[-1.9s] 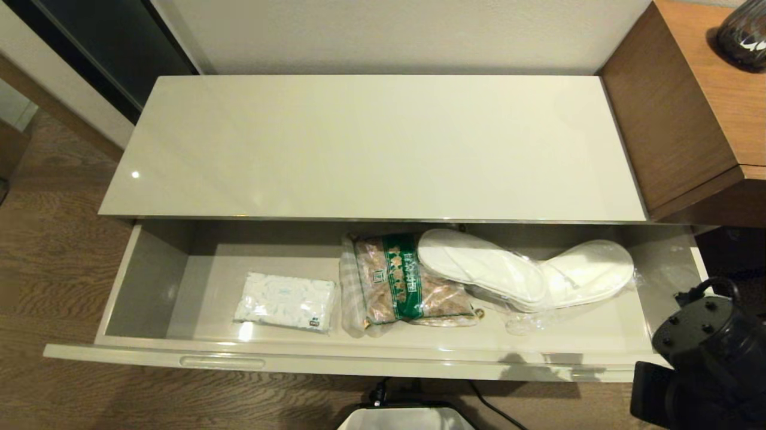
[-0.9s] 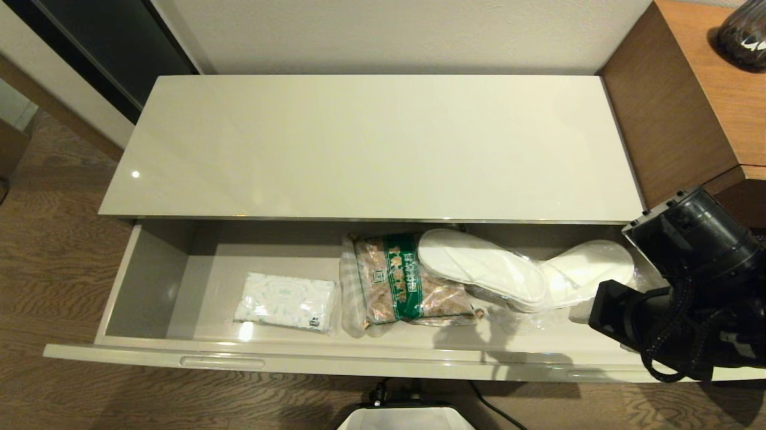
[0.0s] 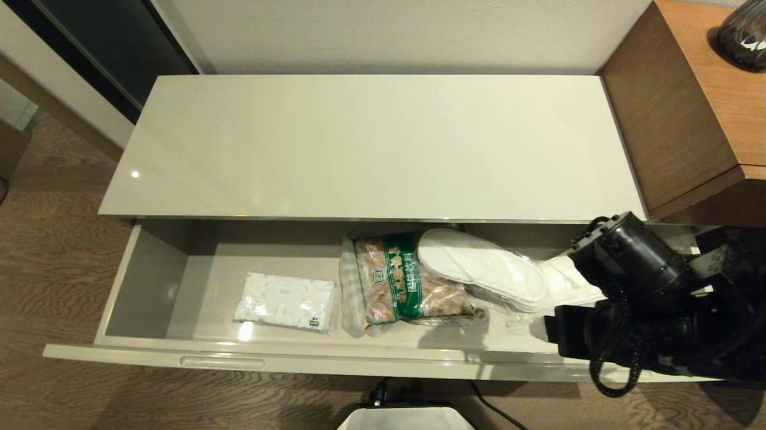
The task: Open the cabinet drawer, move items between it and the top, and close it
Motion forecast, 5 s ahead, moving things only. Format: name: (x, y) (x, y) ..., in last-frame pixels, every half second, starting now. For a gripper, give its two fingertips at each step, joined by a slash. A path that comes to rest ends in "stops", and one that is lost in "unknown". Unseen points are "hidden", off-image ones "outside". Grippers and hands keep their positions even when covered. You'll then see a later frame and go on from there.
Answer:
robot's right gripper: (532, 339)/(607, 344) (477, 315)/(539, 286) (433, 329)/(491, 296) (432, 337)/(485, 303) (450, 325)/(503, 296) (461, 318)/(514, 293) (448, 299)/(498, 280) (441, 308)/(489, 289) (435, 303)/(482, 288) (439, 299)/(485, 283) (445, 305)/(491, 287)

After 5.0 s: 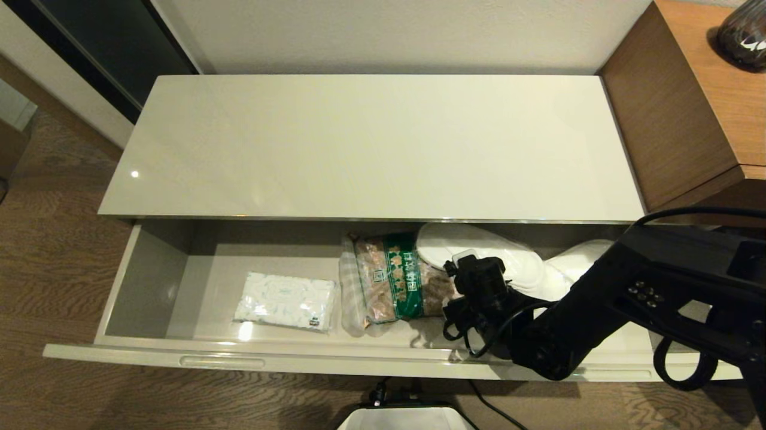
robot's right gripper: (445, 305)/(491, 287) (460, 324)/(508, 303) (472, 324)/(524, 302) (483, 290)/(534, 275) (484, 276)/(533, 264) (495, 266)/(545, 257) (502, 255)/(554, 248) (502, 266)/(554, 259) (474, 287)/(526, 274) (476, 288)/(528, 274) (497, 259)/(554, 249)

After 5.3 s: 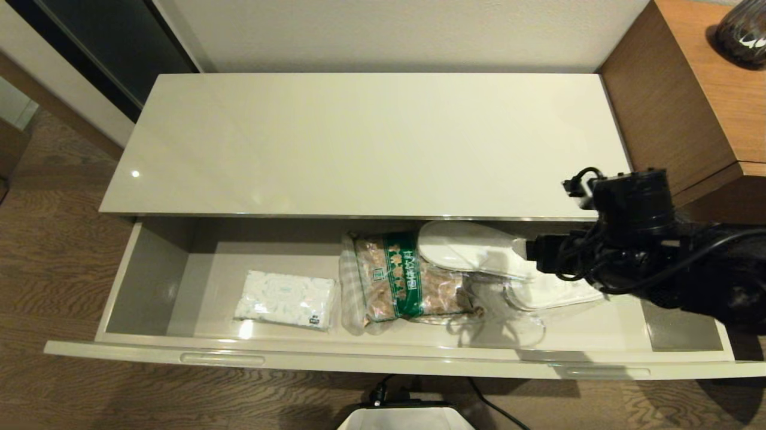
robot's right gripper: (511, 247)/(573, 247) (542, 216)/(612, 238) (596, 214)/(672, 258) outside outside stops

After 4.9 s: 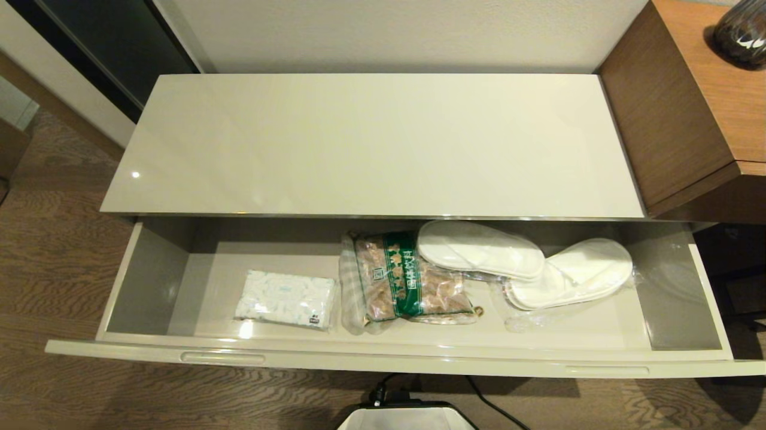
robot's left gripper: outside outside outside (70, 346)/(73, 346) (255, 306)/(264, 300) (315, 306)/(343, 287) (342, 300)/(374, 274) (350, 303)/(385, 275) (354, 291)/(388, 261) (361, 274)/(394, 240) (358, 261)/(388, 227)

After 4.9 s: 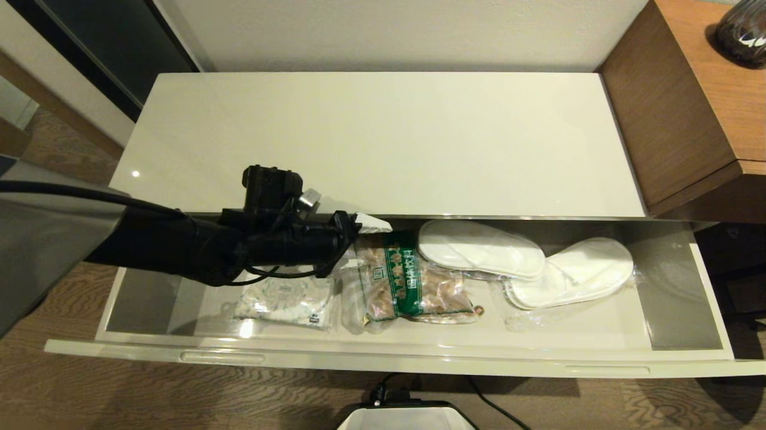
robot's left gripper: (359, 262)/(389, 228) (358, 258)/(387, 224) (359, 278)/(390, 245) (370, 291)/(402, 259) (371, 305)/(405, 274) (375, 309)/(410, 278) (378, 306)/(412, 273) (370, 315)/(406, 283) (363, 325)/(400, 295) (359, 330)/(399, 304) (364, 314)/(404, 288)

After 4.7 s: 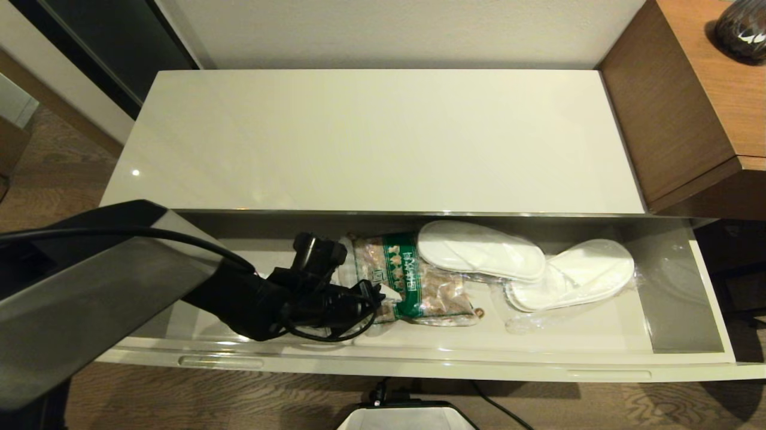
robot's left gripper: (361, 326)/(401, 300) (364, 306)/(405, 279) (352, 316)/(395, 289) (333, 302)/(375, 273) (338, 283)/(381, 263) (352, 294)/(391, 278) (359, 302)/(395, 286) (348, 311)/(381, 296) (336, 313)/(366, 292) (325, 307)/(350, 281) (329, 302)/(353, 276)

